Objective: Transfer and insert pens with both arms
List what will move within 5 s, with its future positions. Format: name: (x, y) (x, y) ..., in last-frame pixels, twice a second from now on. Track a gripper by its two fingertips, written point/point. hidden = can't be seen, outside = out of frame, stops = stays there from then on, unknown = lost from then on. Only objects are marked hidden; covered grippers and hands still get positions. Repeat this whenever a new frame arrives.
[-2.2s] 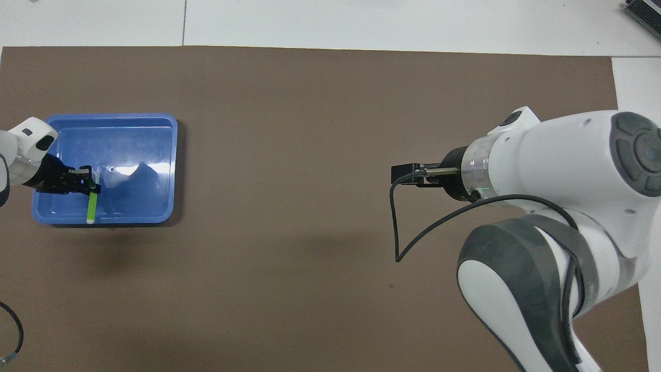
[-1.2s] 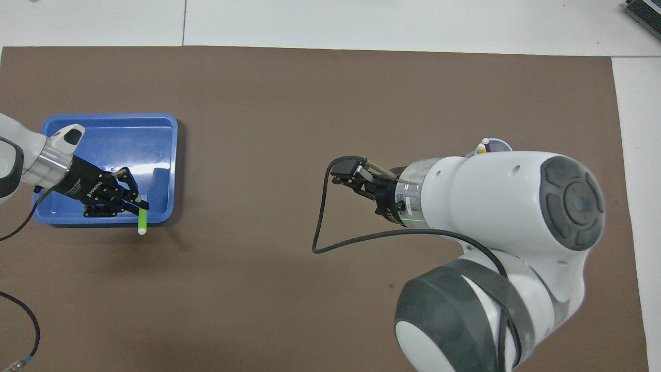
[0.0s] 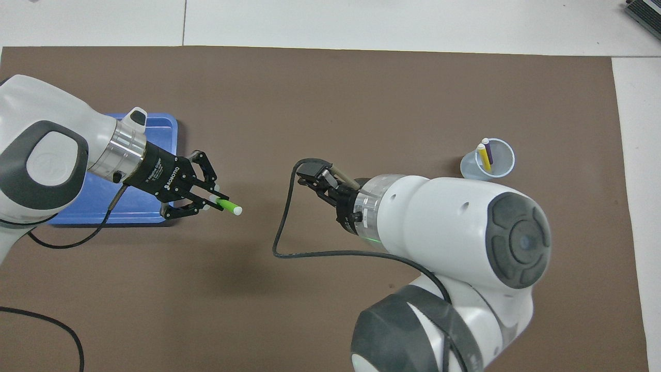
green pen: (228, 206) (262, 199) (280, 195) (287, 192) (291, 192) (294, 192) (295, 193) (297, 193) (304, 190) (320, 190) hidden
robot's left gripper: (225, 198)/(221, 206) (257, 193)/(254, 201) (274, 188)/(272, 197) (284, 186)/(281, 195) (286, 186)/(284, 195) (289, 188)/(287, 196) (291, 189)/(289, 197) (291, 188)/(289, 198) (283, 169)/(272, 210) (253, 182)/(229, 220) (196, 183)/(157, 204)
robot's right gripper: (340, 215)/(304, 181) (324, 215)/(288, 187) (321, 213)/(289, 191) (318, 211)/(292, 195) (318, 207)/(295, 196) (319, 201)/(301, 193) (312, 198)/(303, 194) (312, 198)/(304, 194) (322, 193)/(314, 189) (374, 185)/(365, 184) (436, 174)/(426, 176)

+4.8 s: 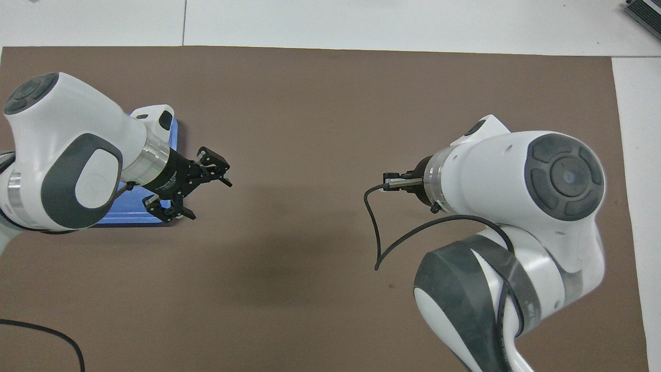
robot's left gripper: (227, 183)/(194, 213) (161, 176)/(120, 186) (152, 172)/(111, 179) (126, 169)/(85, 179) (120, 175)/(74, 180) (87, 164)/(30, 168) (74, 158)/(12, 161) (50, 159)/outside stops
robot's right gripper: (409, 182)/(400, 182) (473, 163)/(463, 166) (514, 153)/(505, 157) (530, 148)/(521, 152) (519, 149)/(511, 153) (513, 150)/(505, 154) (501, 157)/(493, 159) (505, 156)/(492, 160) (522, 152)/(480, 164) (523, 151)/(480, 164) (539, 140)/(494, 151)

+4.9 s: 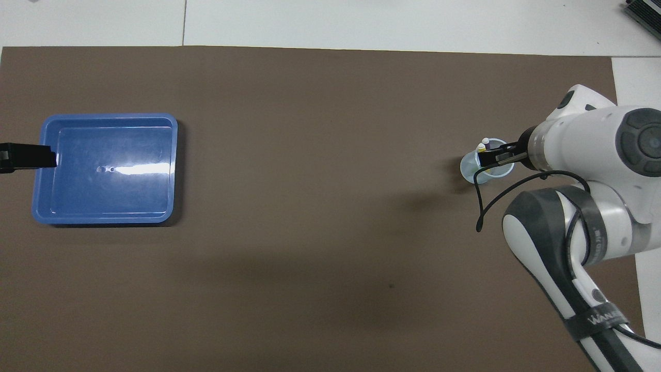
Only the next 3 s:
robot's left gripper: (48, 159)/outside (42, 134)/outside (46, 140)/outside (51, 152)/outside (51, 156)/outside stops
robot's right gripper: (532, 143)/(488, 155) (543, 147)/(497, 155) (566, 155)/(516, 164) (579, 180)/(526, 189) (585, 191)/(531, 199) (594, 191)/(540, 198) (594, 191)/(540, 198)

